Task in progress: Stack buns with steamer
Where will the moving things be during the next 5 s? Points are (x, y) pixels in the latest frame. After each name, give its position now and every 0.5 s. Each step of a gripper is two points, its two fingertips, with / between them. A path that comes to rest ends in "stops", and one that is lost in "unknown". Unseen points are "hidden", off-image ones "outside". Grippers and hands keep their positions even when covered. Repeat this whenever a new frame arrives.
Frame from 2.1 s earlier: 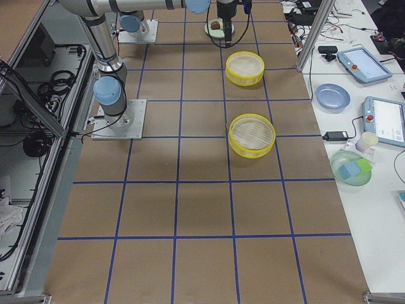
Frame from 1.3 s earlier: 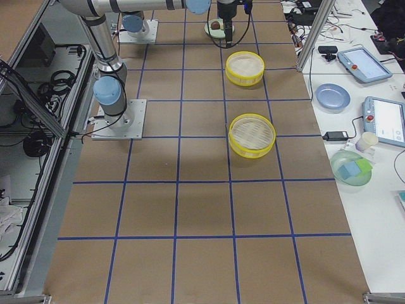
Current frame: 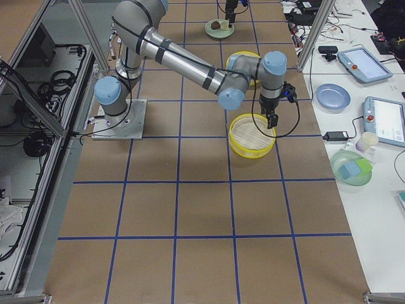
yellow steamer basket: (252, 136) (252, 136) (252, 135) (252, 135) (253, 127) (254, 115) (253, 106) (251, 96) (249, 75) (248, 59) (248, 58)
white bun: (225, 26) (225, 26) (232, 26) (244, 27) (247, 35) (245, 48) hidden hidden hidden hidden hidden
robot's left gripper: (227, 19)/(230, 26) (227, 23)/(228, 28) (231, 22)/(231, 23) (247, 20)/(247, 20) (250, 38)/(250, 38) (245, 52)/(247, 52) (242, 50)/(250, 51) (241, 41)/(250, 43) (234, 18)/(239, 26) (222, 16)/(226, 24) (217, 17)/(221, 25)
robot's right gripper: (263, 113)/(269, 126) (260, 141)/(265, 154) (256, 151)/(259, 159) (258, 153)/(259, 154) (260, 143)/(260, 144) (261, 130)/(261, 131) (259, 120)/(260, 122) (256, 108)/(257, 110) (252, 82)/(253, 83) (246, 64)/(246, 66) (246, 67)/(246, 68)

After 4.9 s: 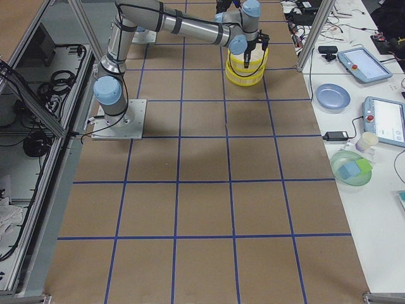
robot's left gripper: (217, 17)/(221, 25) (217, 20)/(222, 27) (219, 25)/(221, 27) (225, 21)/(226, 21) (234, 16)/(234, 16) (238, 12)/(238, 12) (240, 11)/(241, 11) (248, 20)/(248, 20) (252, 32)/(253, 31) (248, 38)/(256, 36) (248, 24)/(258, 22)
robot's right gripper: (246, 66)/(246, 67) (247, 69)/(247, 70) (246, 71)/(246, 71) (246, 72)/(246, 73) (245, 72)/(245, 72) (246, 72)/(245, 73) (245, 73)/(245, 73) (244, 73)/(244, 74) (244, 72)/(244, 74) (245, 60)/(245, 71) (236, 46)/(240, 59)

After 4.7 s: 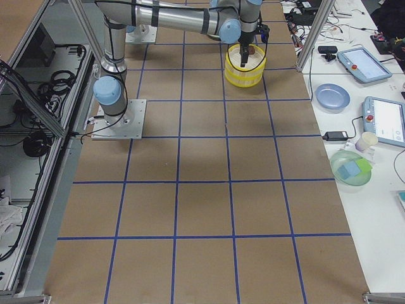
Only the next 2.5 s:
robot's left gripper: (247, 36)/(258, 33) (246, 17)/(255, 17) outside/(241, 5) outside outside outside
robot's right gripper: (242, 54)/(243, 67) (235, 46)/(240, 58) (233, 43)/(238, 54) stops

